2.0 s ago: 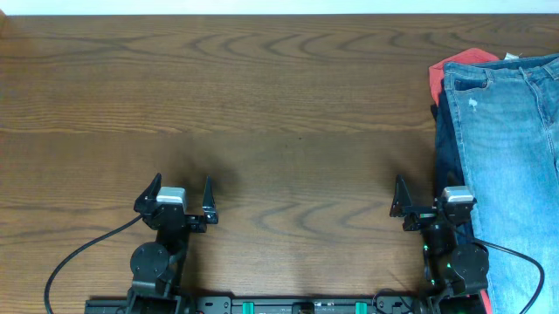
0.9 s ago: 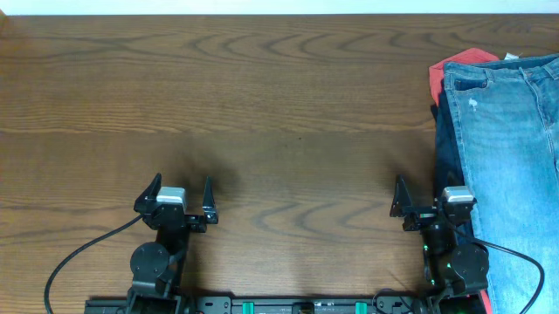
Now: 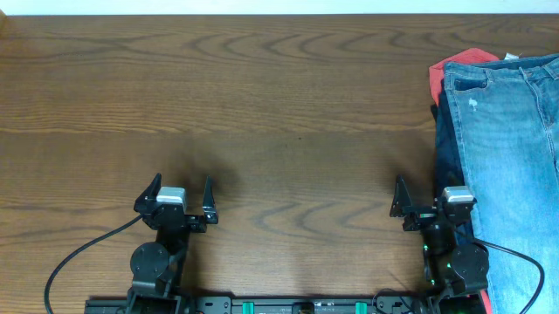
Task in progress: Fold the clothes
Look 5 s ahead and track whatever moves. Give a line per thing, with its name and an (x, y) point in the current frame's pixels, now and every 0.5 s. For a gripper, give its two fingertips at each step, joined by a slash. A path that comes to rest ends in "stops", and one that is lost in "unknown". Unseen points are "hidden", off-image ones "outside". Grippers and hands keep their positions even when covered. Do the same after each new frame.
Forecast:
robot's left gripper: (161, 177)/(207, 179) (161, 177)/(207, 179) (161, 177)/(207, 179) (160, 177)/(207, 179) (160, 176)/(207, 179) (167, 171)/(215, 181) (165, 149)/(216, 157) (182, 143)/(229, 148) stops
robot's right gripper: (399, 176)/(446, 173) (399, 176)/(446, 173) (399, 176)/(446, 173) (399, 176)/(446, 172) (398, 175)/(444, 172) (394, 181)/(439, 174) (388, 148)/(435, 148) (411, 98)/(450, 108) (455, 118)/(472, 127) (456, 132)/(464, 136) (488, 129)/(489, 129)

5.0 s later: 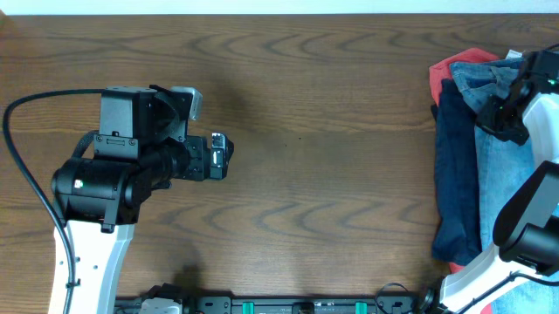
light blue jeans: (518, 174) (514, 174) (514, 174) (518, 174) (510, 151) (414, 183) (360, 194) (360, 194) (360, 194) (360, 194) (342, 186)
robot's left gripper: (183, 143)/(231, 148) (183, 143)/(231, 148) (183, 143)/(231, 148) (183, 143)/(231, 148) (153, 123)/(211, 132) (51, 151)/(128, 142) (60, 156)/(135, 148) (182, 95)/(227, 97) (224, 99)/(254, 104) (231, 97)/(256, 102) (244, 97)/(248, 98)
robot's right gripper: (490, 128)/(492, 129) (476, 115)/(496, 125) (452, 120)/(471, 126) (473, 127)/(473, 127) (526, 62)/(526, 62) (307, 68)/(320, 62) (305, 75)/(357, 58) (391, 72)/(440, 74) (391, 78)/(434, 81) (383, 79)/(421, 82) (386, 77)/(423, 81)

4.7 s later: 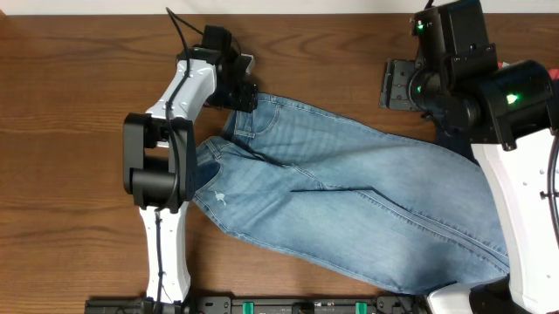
light blue jeans: (360, 194) (329, 181) (299, 167) (241, 165) (218, 165) stops
robot's left gripper: (234, 101)/(256, 105) (240, 93)/(241, 93) (142, 54)/(143, 54) (52, 84)/(53, 83) (0, 87)/(23, 69) (38, 120)/(55, 104) outside/(0, 176) outside/(4, 172) (16, 197)/(28, 167) (26, 189)/(41, 159) (7, 210)/(26, 171)
robot's right gripper: (383, 78)/(421, 81) (389, 76)/(426, 80) (392, 75)/(430, 79) (392, 75)/(430, 79) (394, 73)/(438, 78) (408, 86)/(444, 95) (412, 113)/(452, 123) (410, 148)/(432, 155) (431, 186)/(434, 189) (464, 210)/(466, 213) (448, 157)/(467, 171)

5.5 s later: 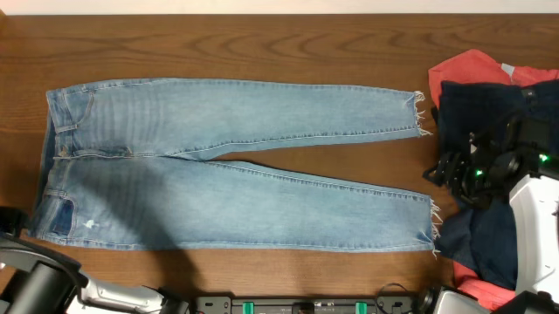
light blue jeans: (218, 165) (219, 165) (219, 165) (219, 165) (219, 165) (219, 162) (215, 164) (211, 167) (211, 167) (225, 169) (249, 170)
robot's left gripper: (22, 249)/(28, 228) (35, 241)/(41, 222) (43, 229)/(44, 227) (44, 229)/(44, 227) (44, 229)/(44, 227) (44, 228)/(45, 226) (22, 216)/(23, 215) (19, 215)/(20, 214) (19, 215)/(20, 214) (21, 224)/(21, 222) outside
robot's right gripper: (425, 173)/(448, 188) (409, 186)/(432, 201) (409, 191)/(432, 204) (411, 221)/(426, 234) (402, 236)/(404, 238) (410, 216)/(410, 216) (419, 198)/(421, 199) (391, 234)/(407, 247) (401, 242)/(401, 242) (439, 202)/(439, 202) (476, 159)/(476, 159)

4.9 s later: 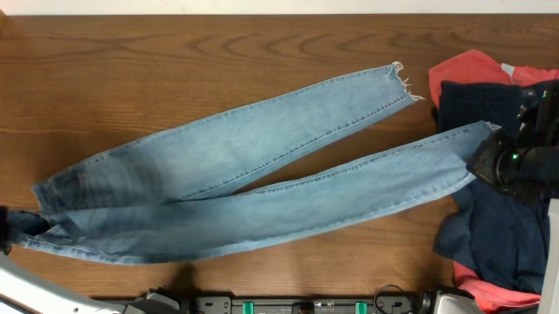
light blue jeans: (252, 176) (239, 159) (229, 160) (220, 157) (220, 157) (220, 157) (221, 157) (221, 157) (218, 159) (214, 162) (219, 160)
robot's left gripper: outside (16, 230)/(16, 228) (35, 214)/(35, 212) (33, 197)/(42, 178) (48, 207)/(58, 191) (60, 207)/(72, 186) (51, 191)/(64, 167) (80, 210)/(89, 192) (72, 184)/(74, 179) (61, 166)/(66, 156) (88, 176)/(95, 159)
robot's right gripper: (477, 164)/(477, 164) (462, 121)/(462, 121) (421, 90)/(421, 90) (384, 54)/(403, 67) (389, 102)/(410, 111) (390, 106)/(413, 114) (391, 92)/(421, 100) (394, 92)/(404, 96) (401, 127)/(408, 130) (403, 125)/(421, 131) (394, 128)/(397, 129)

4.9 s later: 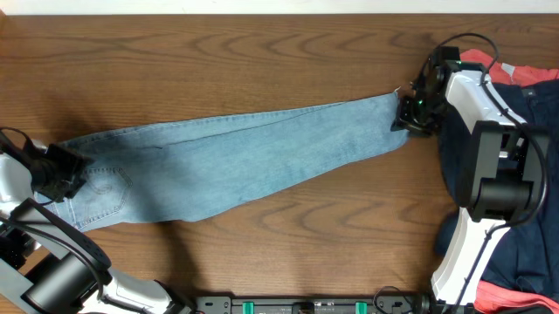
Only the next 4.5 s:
light blue jeans: (214, 162) (241, 153) (255, 148) (262, 145) (240, 147) (231, 152) (231, 152) (231, 152) (238, 153) (245, 151)
robot's left gripper: (82, 179)/(90, 162) (97, 166)/(106, 149) (86, 162)/(99, 145) (90, 164)/(102, 147) (80, 158)/(93, 139) (80, 158)/(93, 139) (90, 152)/(103, 137) (174, 135)/(176, 135) (200, 166)/(202, 166) (195, 150)/(202, 148)
robot's right gripper: (392, 129)/(407, 134) (400, 118)/(400, 118) (471, 59)/(471, 59) (305, 67)/(305, 67) (210, 120)/(210, 120) (168, 151)/(176, 146) (204, 158)/(215, 151) (298, 138)/(299, 137) (310, 174)/(310, 174) (346, 151)/(348, 151)

